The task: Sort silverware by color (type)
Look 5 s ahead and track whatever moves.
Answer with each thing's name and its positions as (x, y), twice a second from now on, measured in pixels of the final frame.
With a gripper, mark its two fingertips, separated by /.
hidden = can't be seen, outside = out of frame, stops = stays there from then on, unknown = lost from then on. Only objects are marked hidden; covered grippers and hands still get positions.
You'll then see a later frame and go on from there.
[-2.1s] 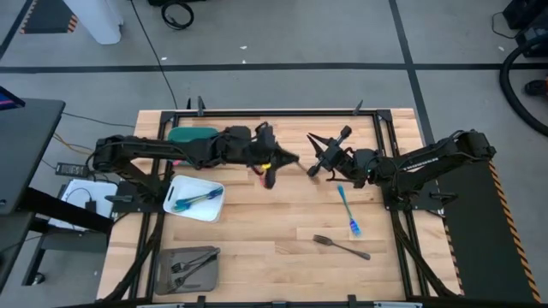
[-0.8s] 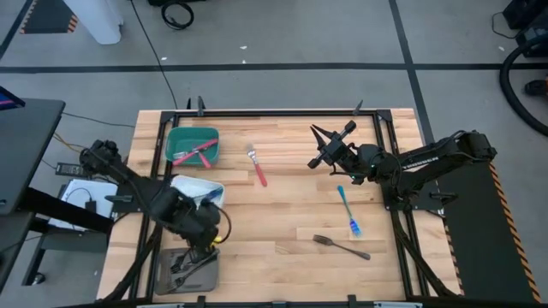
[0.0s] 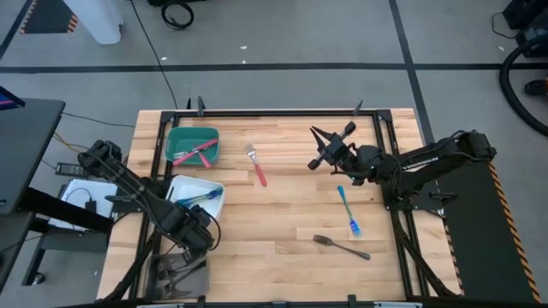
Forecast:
robot's left gripper: (184, 237)/(184, 238) (193, 250)/(195, 254) (199, 252)/(200, 256) (231, 217)/(232, 221) (248, 194)/(250, 199) (250, 187)/(252, 192) stops
robot's right gripper: (310, 128)/(311, 126) (313, 126)/(315, 125) (313, 126)/(315, 124) (323, 136)/(324, 135) (331, 161)/(333, 159) (329, 164)/(331, 162) (314, 165)/(315, 164) (319, 185)/(319, 184) (347, 196)/(348, 195) (351, 200)/(353, 199) (355, 206)/(358, 203)

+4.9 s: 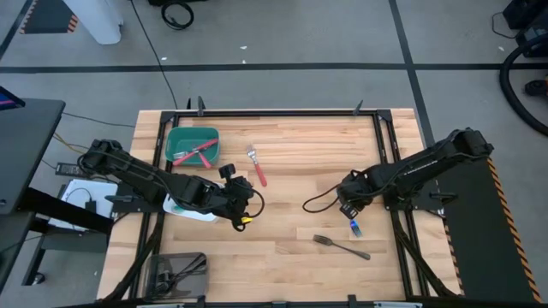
blue fork: (348, 211) (348, 211) (349, 212) (350, 213) (346, 206) (326, 177) (317, 152) (315, 153) (306, 156) (298, 160) (294, 162)
robot's left gripper: (253, 187)/(254, 192) (253, 187)/(254, 192) (253, 187)/(254, 192) (253, 187)/(254, 192) (253, 187)/(255, 192) (256, 179)/(258, 184) (260, 166)/(262, 171) (278, 154)/(282, 161) (295, 149)/(299, 156) (299, 151)/(302, 159) (300, 155)/(300, 157)
robot's right gripper: (355, 206)/(357, 203) (351, 209)/(355, 205) (347, 208)/(351, 206) (350, 211)/(354, 208) (348, 205)/(348, 204) (323, 176)/(323, 175) (318, 152)/(319, 151) (316, 154)/(317, 153) (311, 155)/(311, 154) (299, 163)/(299, 162) (298, 163)/(299, 162)

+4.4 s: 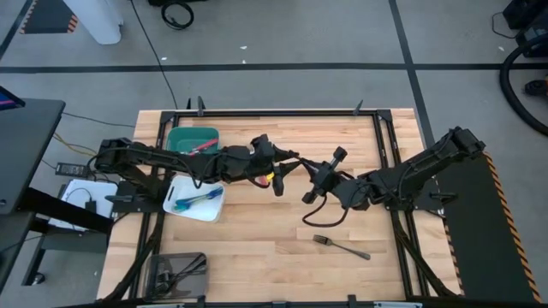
blue fork: (299, 159) (295, 161) (291, 163) hidden (195, 199) (194, 196) (195, 193) stops
robot's left gripper: (299, 153)/(301, 161) (299, 153)/(301, 157) (299, 158)/(299, 159) (270, 179)/(270, 180) (216, 190)/(216, 191) (198, 193)/(198, 194) (193, 191)/(193, 194) (207, 187)/(208, 192) (246, 160)/(247, 165) (253, 133)/(258, 137) (255, 149)/(259, 152)

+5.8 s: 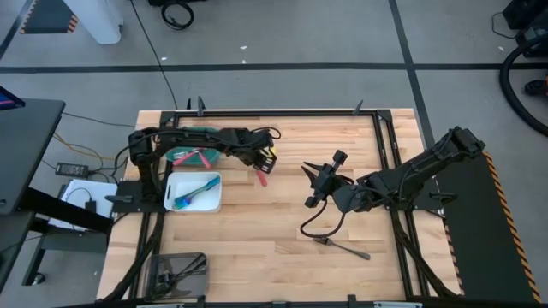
pink-handled fork: (257, 166) (257, 166) (256, 166) (253, 168) (250, 169) (250, 169) (250, 169) (250, 169) (250, 168) (243, 164) (225, 154)
robot's left gripper: (256, 161)/(261, 163) (263, 161)/(267, 164) (263, 164)/(267, 167) (259, 170)/(263, 173) (253, 175)/(257, 178) (255, 171)/(259, 175) (248, 160)/(253, 164) (247, 161)/(252, 164) (248, 165)/(252, 168) (250, 167)/(251, 168) (252, 158)/(253, 159)

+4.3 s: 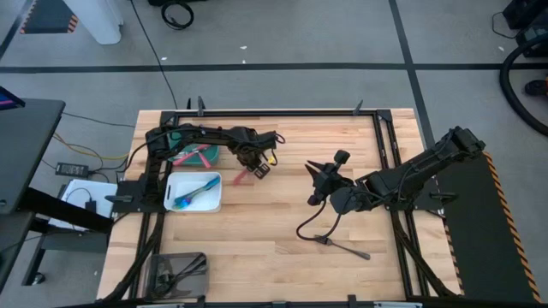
pink-handled fork: (250, 168) (232, 158) (214, 148) (194, 148) (190, 149) (192, 148) (195, 154) stops
robot's left gripper: (249, 166)/(251, 168) (252, 162)/(253, 163) (238, 146)/(239, 148) (199, 140)/(200, 142) (195, 141)/(197, 143) (194, 137)/(197, 140) (189, 139)/(194, 144) (198, 155)/(202, 160) (204, 170)/(208, 176) (230, 164)/(233, 171) (248, 189)/(250, 197)
robot's right gripper: (306, 165)/(308, 161) (309, 159)/(312, 156) (309, 160)/(312, 156) (309, 161)/(312, 158) (307, 160)/(309, 156) (307, 158)/(309, 155) (307, 158)/(309, 155) (309, 161)/(311, 157) (308, 166)/(310, 162) (312, 166)/(314, 163) (322, 196)/(323, 193)

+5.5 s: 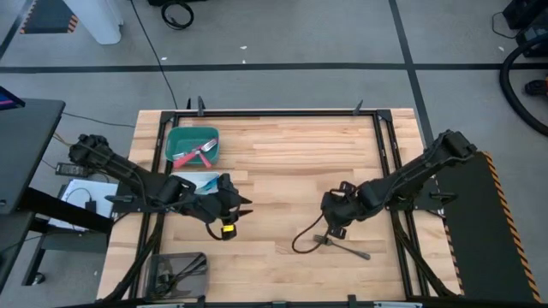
dark metal fork: (342, 247) (342, 247) (342, 247) (342, 247) (342, 246) (342, 241) (342, 236) (342, 226) (337, 207) (327, 190) (319, 176)
robot's left gripper: (252, 202)/(253, 210) (251, 207)/(252, 215) (251, 206)/(252, 214) (250, 206)/(251, 214) (250, 206)/(251, 214) (250, 206)/(250, 214) (249, 205)/(250, 214) (249, 205)/(250, 214) (249, 205)/(250, 214) (250, 201)/(251, 210) (255, 183)/(257, 191)
robot's right gripper: (330, 215)/(331, 211) (342, 235)/(343, 231) (337, 245)/(338, 242) (334, 247)/(335, 243) (335, 246)/(336, 242) (333, 246)/(333, 242) (333, 236)/(334, 232) (333, 221)/(335, 218) (331, 211)/(331, 210) (332, 200)/(332, 200) (309, 174)/(309, 174)

